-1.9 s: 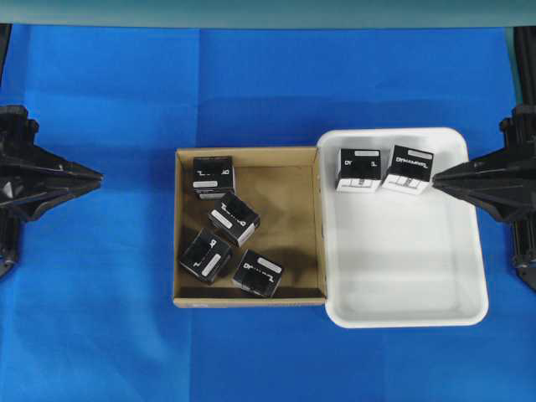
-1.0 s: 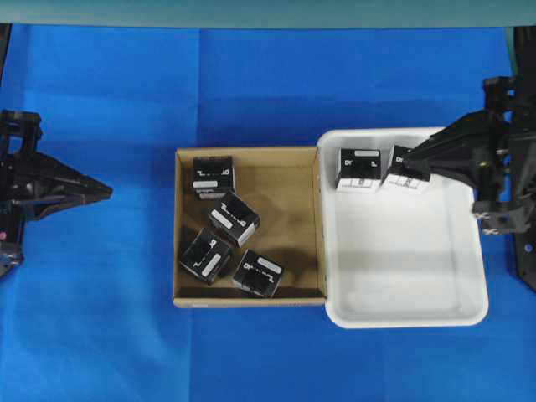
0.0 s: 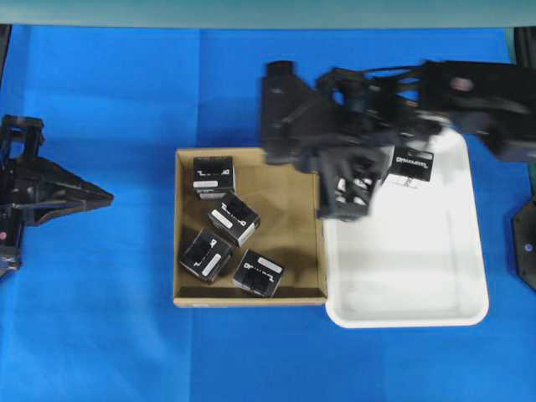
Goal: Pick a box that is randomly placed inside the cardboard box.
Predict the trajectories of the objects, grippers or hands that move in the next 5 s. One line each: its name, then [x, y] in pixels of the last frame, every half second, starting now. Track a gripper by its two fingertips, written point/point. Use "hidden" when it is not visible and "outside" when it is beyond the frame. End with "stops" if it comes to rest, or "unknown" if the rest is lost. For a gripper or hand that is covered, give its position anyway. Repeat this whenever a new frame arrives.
robot's left gripper: [96, 190]/[96, 190] [95, 194]/[95, 194] [89, 196]/[89, 196] stops
robot's right gripper: [295, 169]/[295, 168] [229, 170]/[229, 169] [205, 177]/[204, 172] [198, 192]/[197, 173] [200, 213]/[201, 159] [195, 203]/[199, 149] [197, 207]/[200, 154] [205, 212]/[206, 159] [198, 226]/[200, 172] [202, 199]/[206, 146] [212, 207]/[214, 154]

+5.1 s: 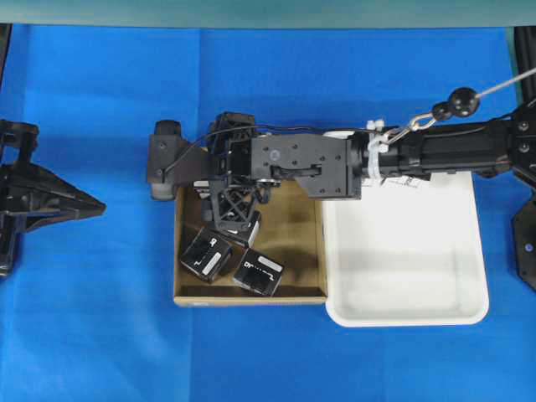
small black box: [214, 177] [210, 183] [207, 188] [206, 191] [209, 189] [217, 163] [274, 154] [342, 166] [366, 191] [363, 215] [359, 218]
robot's right gripper: [212, 209]/[214, 156] [208, 230]/[209, 176] [200, 217]/[203, 163] [204, 219]/[207, 167] [205, 211]/[207, 177] [197, 197]/[201, 160] [268, 166]/[273, 123] [352, 185]/[355, 145] [373, 214]/[374, 176] [364, 234]/[364, 199] [356, 238]/[356, 204]

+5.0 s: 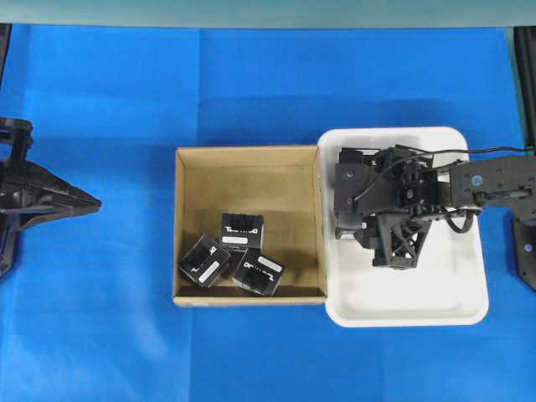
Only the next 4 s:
robot's right gripper: [356, 239]/[356, 204] [354, 246]/[355, 195] [346, 235]/[347, 180] [348, 222]/[350, 161] [382, 220]/[382, 155] [427, 219]/[425, 149] [430, 220]/[429, 152] stops

